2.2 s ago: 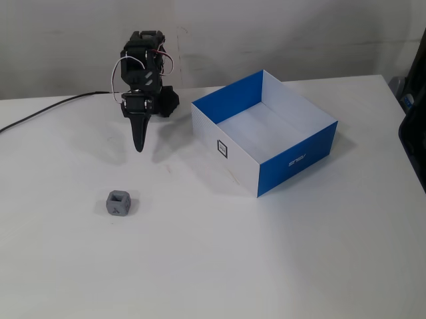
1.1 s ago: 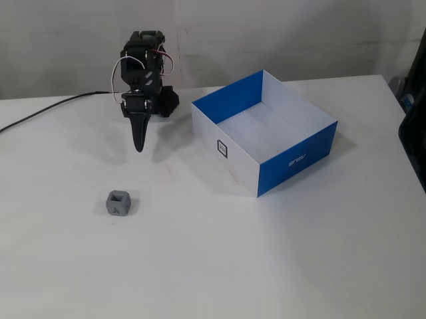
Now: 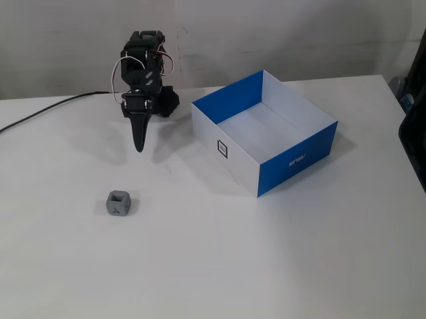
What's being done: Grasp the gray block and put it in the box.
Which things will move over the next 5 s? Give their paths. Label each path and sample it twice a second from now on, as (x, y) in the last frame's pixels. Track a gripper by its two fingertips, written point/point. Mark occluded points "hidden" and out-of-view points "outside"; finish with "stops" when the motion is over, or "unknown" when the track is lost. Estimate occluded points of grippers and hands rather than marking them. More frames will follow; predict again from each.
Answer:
gray block: (118, 203) (118, 203) (118, 203) (118, 203) (118, 203) (118, 203) (118, 203) (118, 203) (117, 203) (114, 203) (108, 201)
black robot gripper: (139, 150)/(140, 152) (135, 152)/(135, 153) (120, 150)/(121, 151) (101, 160)/(102, 161) (103, 165)/(105, 166) (106, 170)/(114, 175) (106, 177)/(120, 187) (105, 180)/(118, 192) (101, 184)/(115, 198) (98, 187)/(111, 199) (95, 189)/(106, 199)

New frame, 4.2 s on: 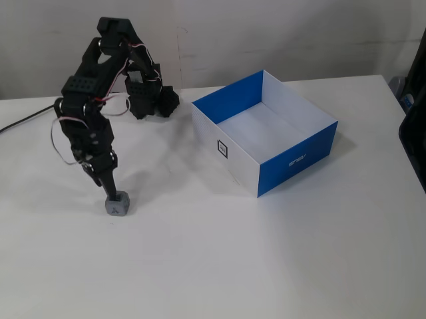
gray block: (117, 203) (111, 202) (105, 201) (109, 193) (150, 162) (192, 131) (232, 101) (249, 98) (233, 118) (219, 127) (218, 127)
black robot gripper: (99, 186)/(114, 200) (97, 188)/(109, 199) (94, 189)/(104, 198) (101, 185)/(108, 191) (141, 154)/(149, 160) (181, 123)/(191, 129) (221, 96)/(231, 99) (237, 87)/(251, 87) (234, 91)/(244, 91) (208, 105)/(211, 105) (145, 107)/(147, 108)

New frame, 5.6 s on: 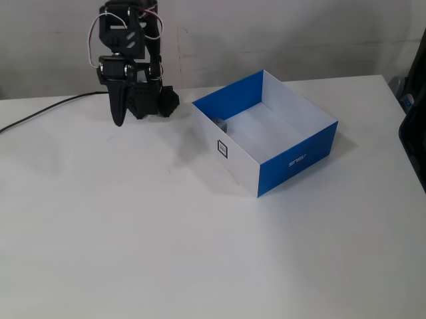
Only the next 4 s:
black robot gripper: (118, 125)/(120, 126) (127, 135)/(128, 136) (135, 144)/(136, 146) (140, 149)/(140, 150) (138, 150)/(139, 151) (136, 149)/(137, 150) stops

